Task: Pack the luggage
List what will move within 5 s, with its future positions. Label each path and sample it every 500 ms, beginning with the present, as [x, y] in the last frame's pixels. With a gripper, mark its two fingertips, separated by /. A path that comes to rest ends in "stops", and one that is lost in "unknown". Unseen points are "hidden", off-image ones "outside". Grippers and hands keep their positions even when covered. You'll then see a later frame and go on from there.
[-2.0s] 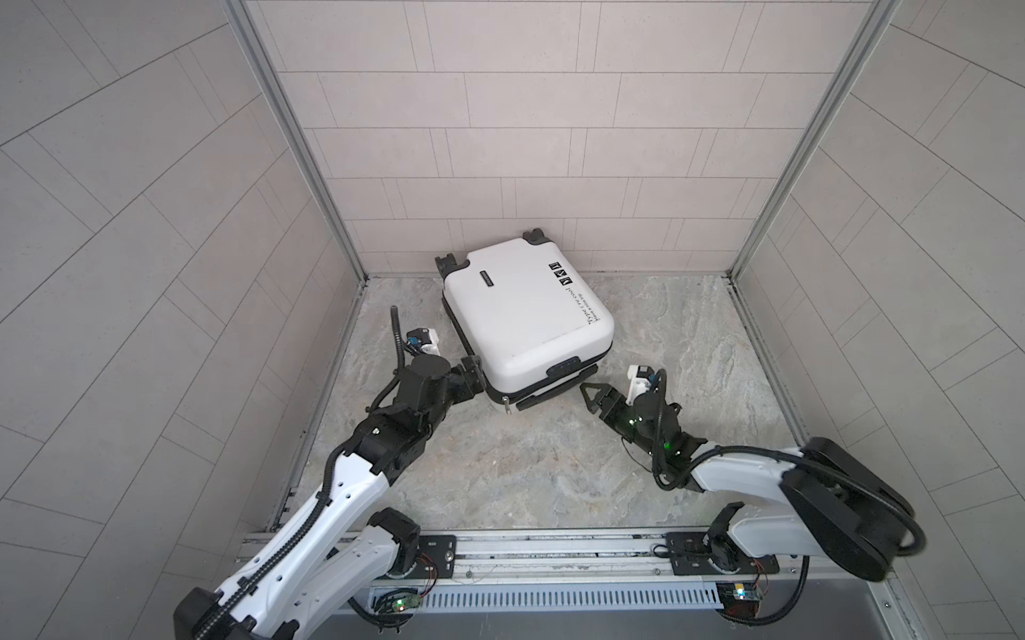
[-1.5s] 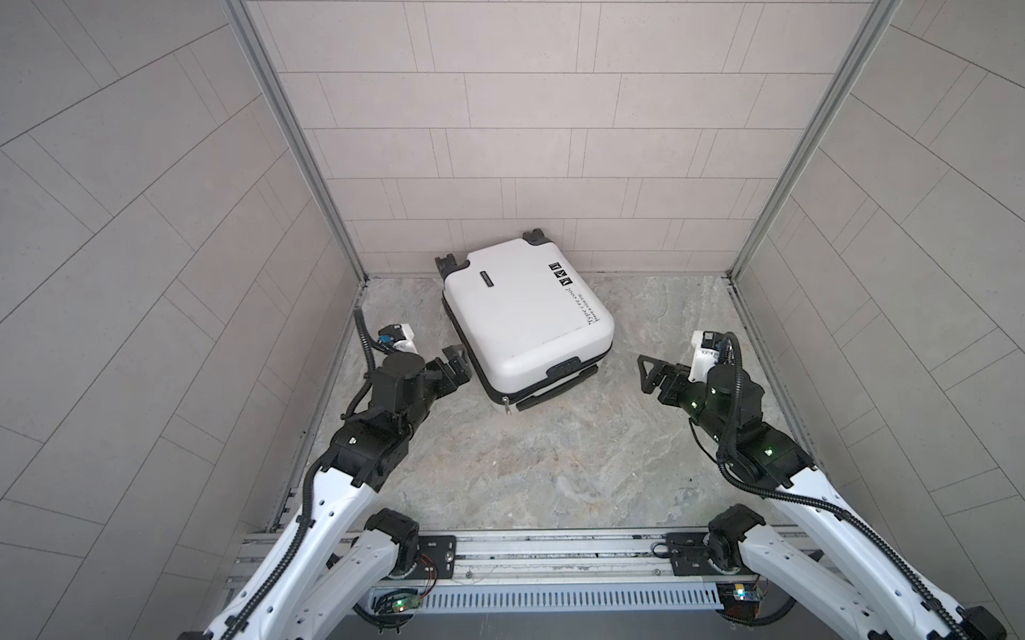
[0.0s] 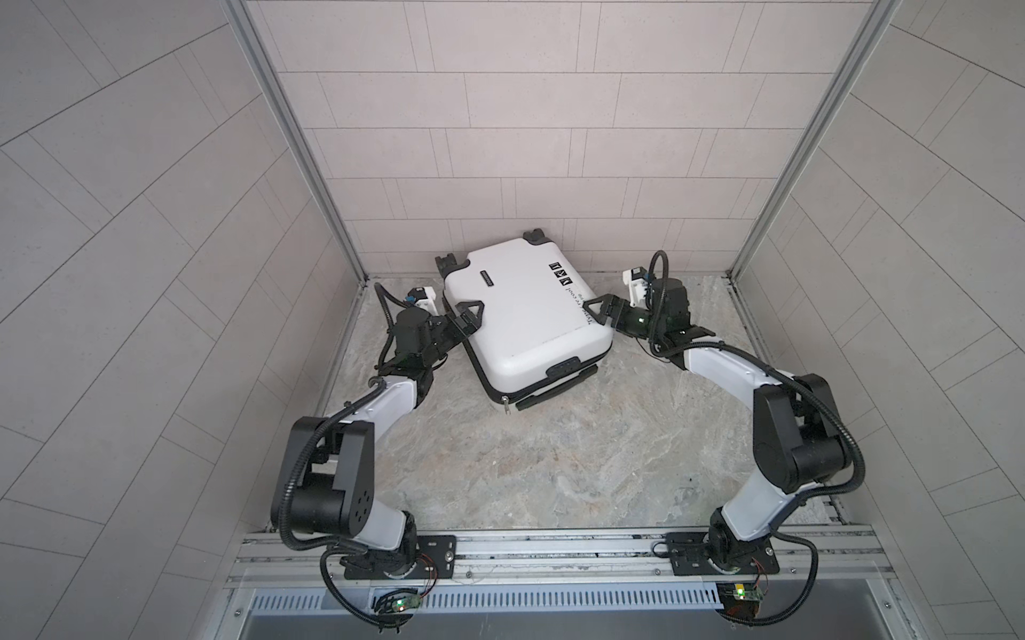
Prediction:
white hard-shell suitcase: [527, 322] [549, 310] [563, 309] [564, 309] [550, 314] [544, 316] [557, 317] [572, 320] stops
left gripper: [482, 302]/[477, 331] [506, 290]/[497, 319] [514, 288]/[506, 317] [505, 285]/[499, 314] [495, 282]/[487, 311] [491, 280]/[483, 308] [506, 284]/[498, 312] [509, 300]/[503, 329] [474, 321]/[474, 356] [489, 387]/[484, 417] [505, 400]/[495, 426]
right gripper: [583, 304]/[599, 323] [592, 340]/[611, 359] [623, 293]/[633, 314] [617, 272]/[627, 285] [597, 288]/[611, 306] [588, 311]/[604, 333] [604, 333]/[618, 355] [630, 335]/[641, 356] [661, 328]/[665, 347] [651, 332]/[659, 352] [637, 336]/[649, 357]

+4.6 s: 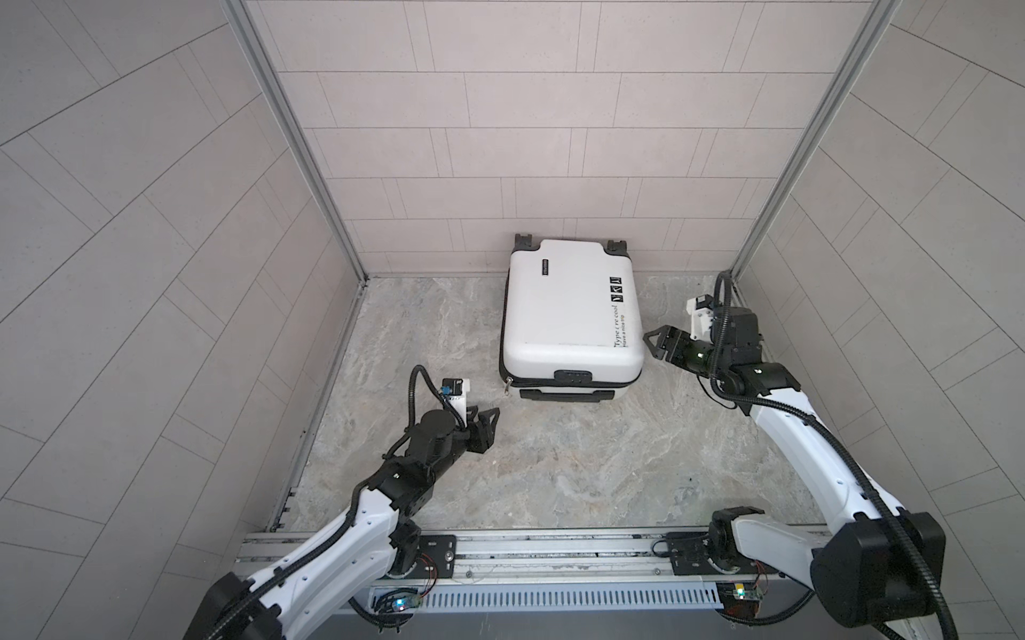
left gripper: [498, 410]/[490, 437] [508, 396]/[497, 422] [512, 388]/[502, 412] [514, 383]/[505, 403] [513, 384]/[507, 395] [512, 384]/[509, 387] [508, 386]/[506, 391] [503, 389]/[503, 395] stops
right gripper: [644, 334]/[655, 355] [634, 337]/[647, 358] [631, 338]/[644, 358] [631, 338]/[644, 358] [631, 338]/[644, 358] [636, 331]/[647, 350] [639, 342]/[647, 359] [640, 355]/[645, 370] [633, 358]/[638, 374] [626, 360]/[630, 378] [620, 369]/[625, 390]

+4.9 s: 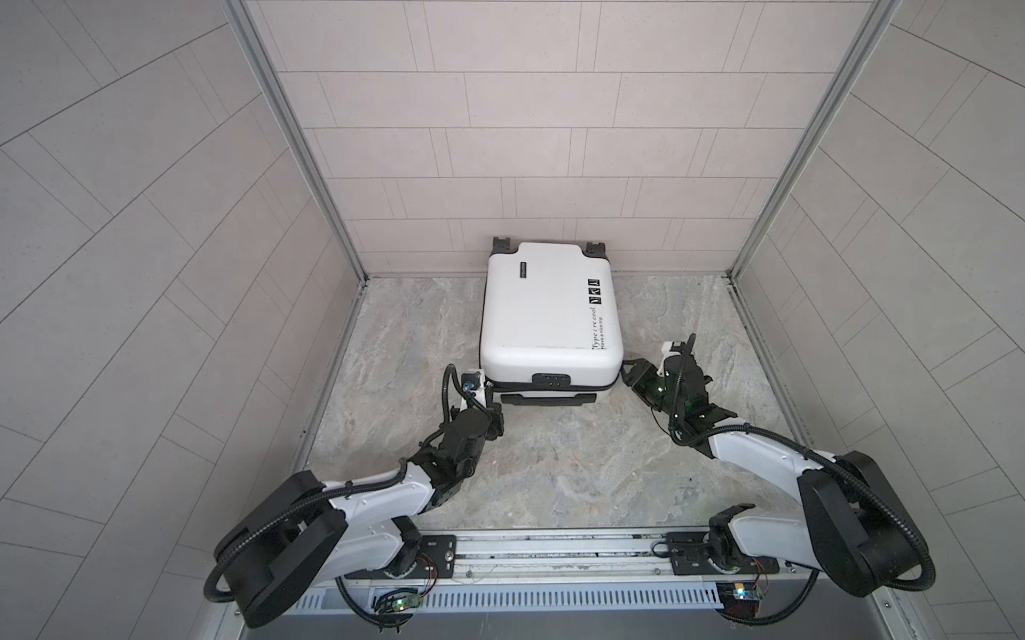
left gripper: [495, 387]/[495, 394] [506, 389]/[506, 395] [513, 390]/[512, 396] [518, 390]/[516, 397] [519, 390]/[517, 397] [522, 390]/[520, 397] [532, 397]/[530, 402] stops
right gripper: [621, 362]/[625, 381] [615, 390]/[625, 414] [613, 397]/[621, 421] [603, 398]/[610, 421] [591, 390]/[597, 413] [593, 390]/[601, 414] [575, 394]/[583, 419] [584, 385]/[591, 404] [589, 391]/[595, 408] [587, 384]/[592, 399] [584, 381]/[588, 391]

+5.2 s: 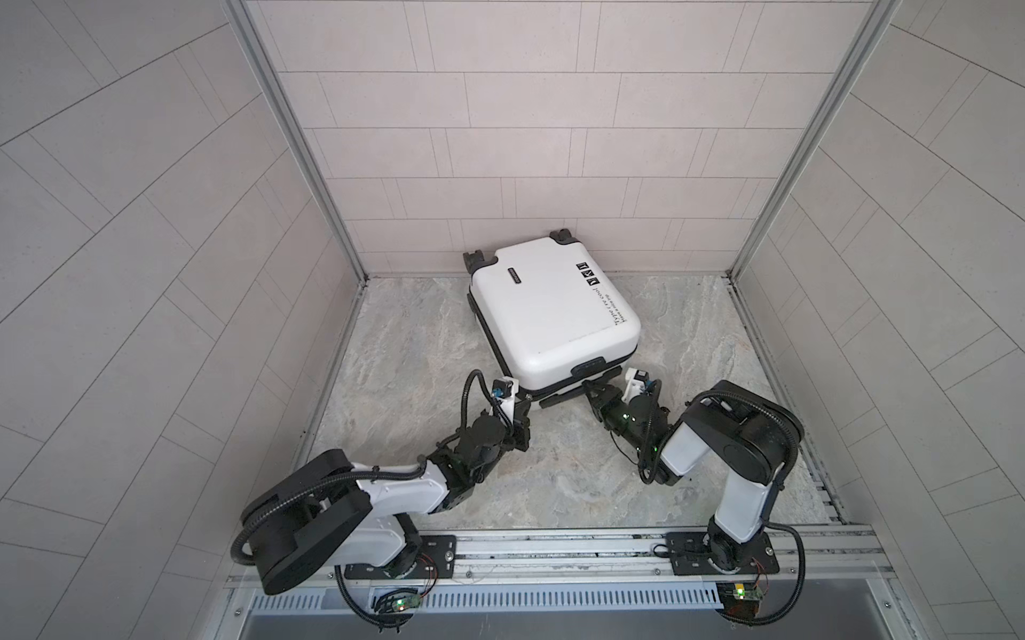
white hard-shell suitcase: [553, 320] [547, 320] [544, 318] [541, 318] [533, 321] [525, 325] [522, 330] [516, 335] [508, 339] [502, 342] [500, 338]
left gripper: [530, 395]/[528, 400] [528, 395]/[526, 400] [524, 393]/[522, 398] [521, 391]/[519, 396] [530, 394]/[528, 398] [533, 397]/[532, 402] [529, 403]/[527, 408] [515, 408]/[514, 413] [498, 411]/[497, 416] [486, 412]/[484, 417] [487, 408]/[486, 413]
right gripper: [583, 381]/[586, 389] [580, 379]/[583, 386] [576, 379]/[577, 385] [570, 379]/[572, 385] [563, 384]/[565, 390] [553, 391]/[556, 398] [559, 398]/[562, 404] [574, 399]/[583, 419] [586, 381]/[599, 411] [593, 357]/[606, 388] [570, 352]/[583, 383]

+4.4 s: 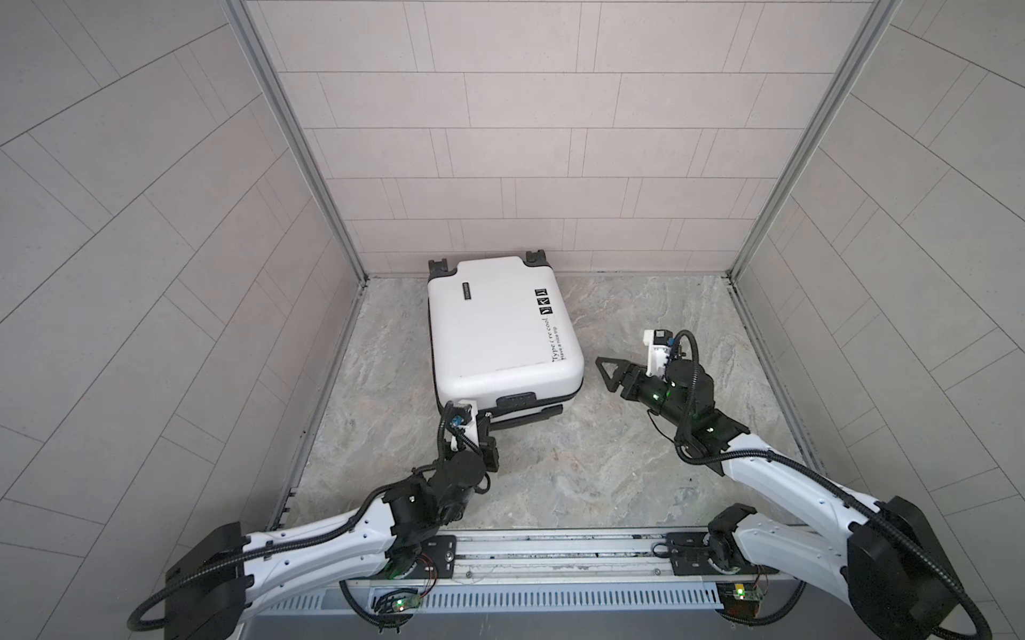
left gripper: [485, 413]/[484, 418] [487, 409]/[485, 413] [489, 404]/[488, 409] [503, 396]/[502, 401] [507, 392]/[506, 397] [519, 390]/[521, 406] [525, 382]/[529, 411] [510, 384]/[514, 420] [485, 406]/[487, 442] [477, 402]/[480, 438] [490, 372]/[492, 411]
right gripper: [597, 358]/[610, 389] [574, 353]/[588, 384] [553, 348]/[567, 379] [559, 337]/[567, 369] [562, 333]/[567, 364] [565, 357]/[574, 384] [564, 383]/[578, 408] [550, 412]/[571, 439] [532, 430]/[555, 459] [527, 413]/[547, 445] [528, 408]/[544, 438]

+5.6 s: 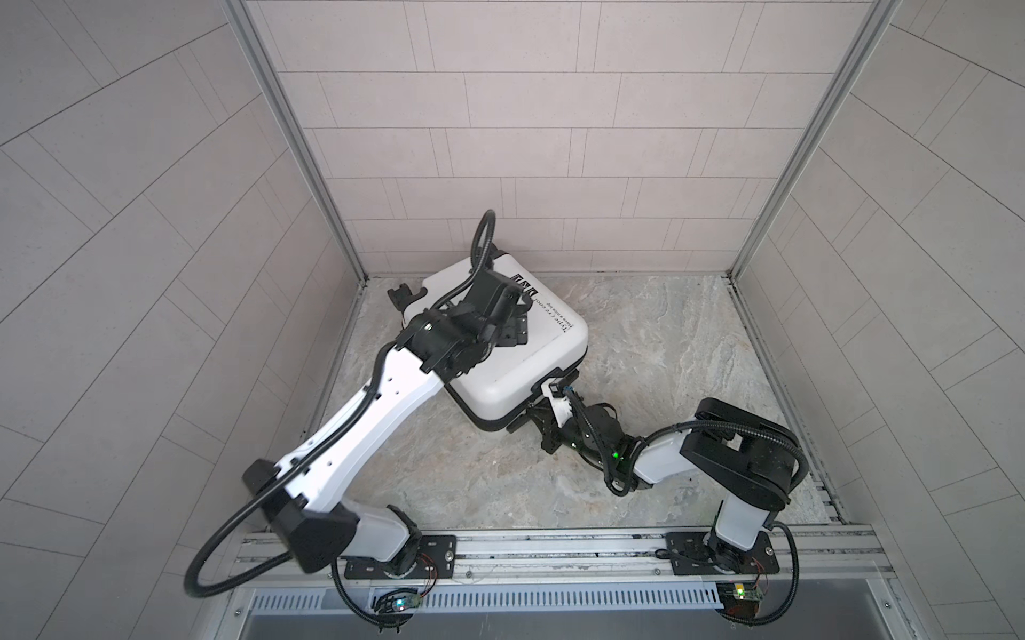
white hard-shell suitcase: [493, 338] [492, 338] [490, 338] [489, 340] [487, 352] [489, 365] [489, 369] [480, 375] [470, 378] stops
left gripper: [530, 299]/[520, 333] [577, 285]/[569, 309] [573, 288]/[565, 312] [572, 291]/[564, 313] [570, 291]/[562, 315] [564, 290]/[556, 313] [563, 290]/[555, 315] [579, 298]/[569, 322] [591, 316]/[580, 340] stops
right gripper: [528, 408]/[541, 437] [527, 408]/[538, 432] [525, 408]/[536, 432] [552, 385]/[559, 412] [576, 372]/[580, 393] [585, 363]/[589, 382] [586, 366]/[589, 385] [578, 378]/[582, 399] [568, 381]/[575, 403] [571, 367]/[578, 390] [573, 349]/[581, 374]

